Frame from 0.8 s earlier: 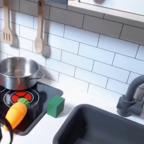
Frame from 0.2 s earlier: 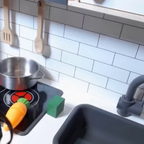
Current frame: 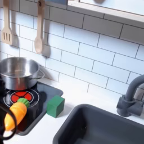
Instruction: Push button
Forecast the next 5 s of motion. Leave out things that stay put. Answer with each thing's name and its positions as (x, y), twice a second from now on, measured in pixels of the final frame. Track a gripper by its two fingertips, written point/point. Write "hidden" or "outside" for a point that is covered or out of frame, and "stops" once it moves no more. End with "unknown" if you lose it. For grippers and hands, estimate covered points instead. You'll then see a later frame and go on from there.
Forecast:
black robot gripper: outside (17, 134)/(18, 130) (15, 82)/(17, 78) (11, 43)/(13, 38) (10, 21)/(11, 17) outside outside outside outside outside outside

